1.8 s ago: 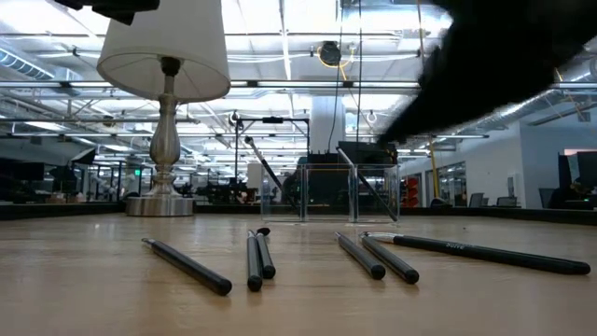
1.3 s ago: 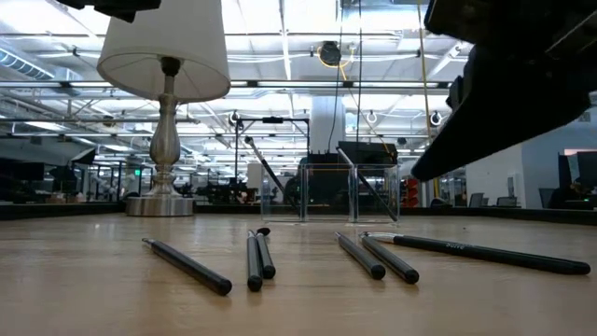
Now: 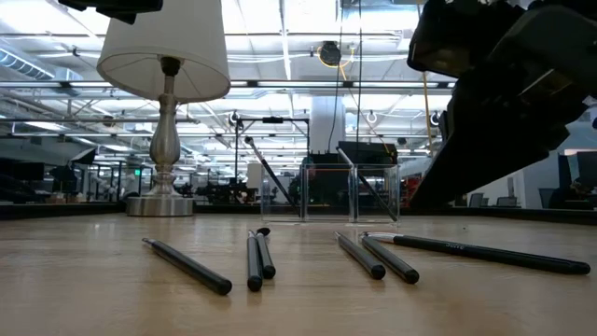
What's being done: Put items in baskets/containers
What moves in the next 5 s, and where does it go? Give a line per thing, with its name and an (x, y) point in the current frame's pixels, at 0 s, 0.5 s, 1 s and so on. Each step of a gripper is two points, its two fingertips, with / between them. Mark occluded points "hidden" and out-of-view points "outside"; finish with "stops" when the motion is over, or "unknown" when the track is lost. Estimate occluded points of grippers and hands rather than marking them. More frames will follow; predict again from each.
short black makeup brush: (361, 256) (361, 256) (361, 256) (361, 256) (361, 256) (355, 256) (327, 257) (305, 259) stops
short black makeup brush: (390, 259) (390, 259) (390, 259) (391, 259) (391, 259) (395, 259) (407, 259) (414, 260) (407, 260) (409, 260) (403, 260)
long black makeup brush with silver ferrule: (479, 252) (479, 252) (476, 252) (474, 252) (473, 252) (477, 255) (476, 265) (476, 273) (481, 273) (482, 274) (467, 274)
slim black makeup brush with angled bristles: (474, 249) (474, 249) (476, 250) (479, 250) (480, 250) (483, 250) (496, 247) (506, 245) (506, 245) (500, 246) (474, 255)
robot's right gripper: (410, 201)/(410, 201) (410, 215)/(410, 215) (400, 208)/(400, 208) (413, 221)/(413, 221) (391, 194)/(391, 194) (398, 230)/(398, 230) (410, 239)/(410, 239) (366, 115)/(366, 115) (484, 177)/(485, 179) (457, 231)/(471, 232) (450, 214)/(461, 214)

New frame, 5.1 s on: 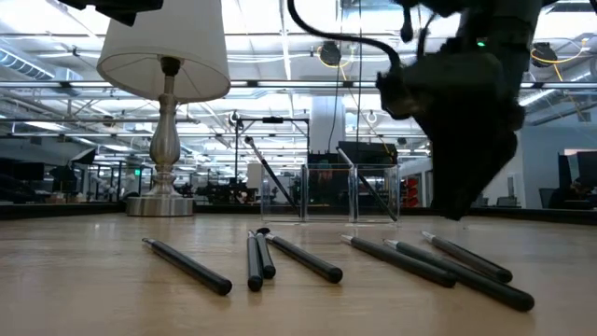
slim black makeup brush with angled bristles: (469, 257) (469, 257) (469, 257) (469, 257) (489, 249) (495, 229) (441, 156) (388, 84) (372, 70) (330, 55) (308, 58)
robot's left gripper: (161, 4)/(158, 3) (161, 5)/(158, 3) (161, 4)/(158, 3) (161, 4)/(158, 3) (161, 4)/(158, 3) (161, 4)/(158, 3) (161, 4)/(158, 3) (163, 2)/(160, 1) outside outside outside
robot's right gripper: (436, 204)/(448, 208) (455, 194)/(475, 208) (432, 215)/(455, 225) (432, 253)/(453, 255) (472, 272)/(476, 270) (436, 236)/(436, 236) (346, 17)/(346, 17) outside (360, 24)/(360, 24) (321, 22)/(321, 22) (301, 18)/(301, 18)

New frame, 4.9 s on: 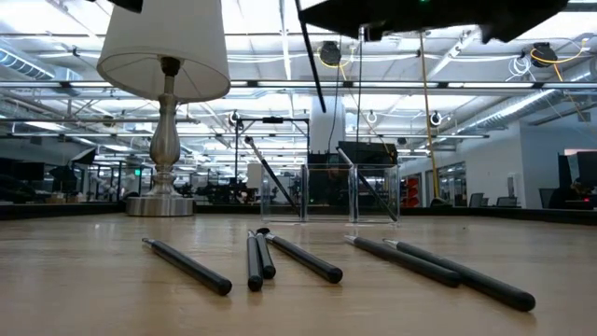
slim black makeup brush with angled bristles: (309, 47) (307, 102) (311, 121) (312, 130) (315, 140) (320, 151) (323, 160) (324, 169) (324, 178) (324, 186) (324, 186)
robot's left gripper: outside outside outside (177, 1)/(175, 1) outside outside outside outside (176, 5)/(174, 4) stops
robot's right gripper: (304, 11)/(304, 11) (301, 62)/(301, 62) (306, 84)/(306, 84) (305, 85)/(305, 85) (308, 105)/(308, 105) (313, 119)/(313, 119) (316, 126)/(316, 126) (317, 141)/(317, 141) (306, 144)/(306, 144) (310, 53)/(312, 55) outside

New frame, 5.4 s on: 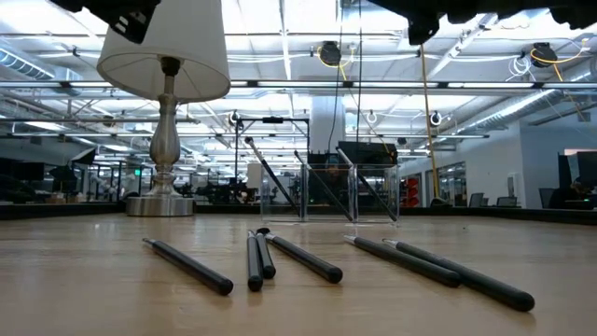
short black makeup brush: (406, 260) (406, 260) (406, 260) (406, 260) (406, 260) (406, 260) (406, 260) (376, 261) (363, 262) stops
long black makeup brush with silver ferrule: (464, 274) (464, 274) (464, 274) (464, 274) (464, 274) (464, 274) (465, 271) (461, 268) (465, 264) (454, 258) (443, 252)
robot's right gripper: outside outside outside (349, 55)/(349, 55) (391, 83)/(391, 83) (431, 225)/(431, 225) (475, 271)/(475, 271) (495, 296)/(495, 296) (514, 301)/(514, 301) (489, 265)/(489, 265) (486, 259)/(486, 259)

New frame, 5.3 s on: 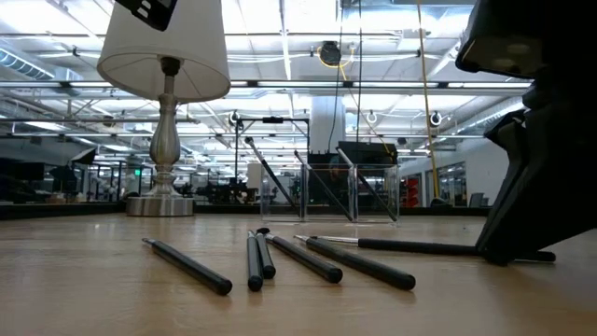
short black makeup brush: (358, 262) (379, 261) stops
long black makeup brush with silver ferrule: (437, 248) (437, 245) (439, 243) (448, 242) (447, 229) (446, 216) hidden hidden hidden hidden hidden
robot's right gripper: (473, 250)/(473, 250) (435, 161)/(435, 161) (346, 139)/(350, 149) (375, 229)/(383, 223) (399, 248)/(405, 241) (400, 249)/(400, 249) (351, 51)/(351, 51) outside outside outside outside

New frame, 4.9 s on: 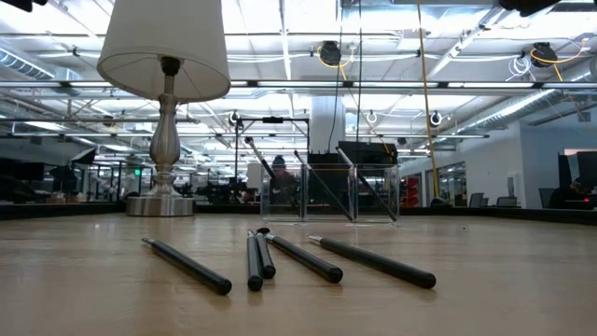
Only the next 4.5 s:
long black makeup brush with silver ferrule: hidden hidden hidden (278, 8) (249, 28) (220, 48) (218, 67) (248, 83) (263, 99) (281, 120)
robot's left gripper: outside outside outside outside outside outside (214, 25)/(214, 25) (240, 51)/(240, 51) (254, 42)/(255, 42) (273, 86)/(274, 86)
robot's right gripper: outside outside outside outside outside outside (363, 118)/(361, 117) (376, 57)/(375, 57) (387, 13)/(387, 13) (388, 9)/(388, 9)

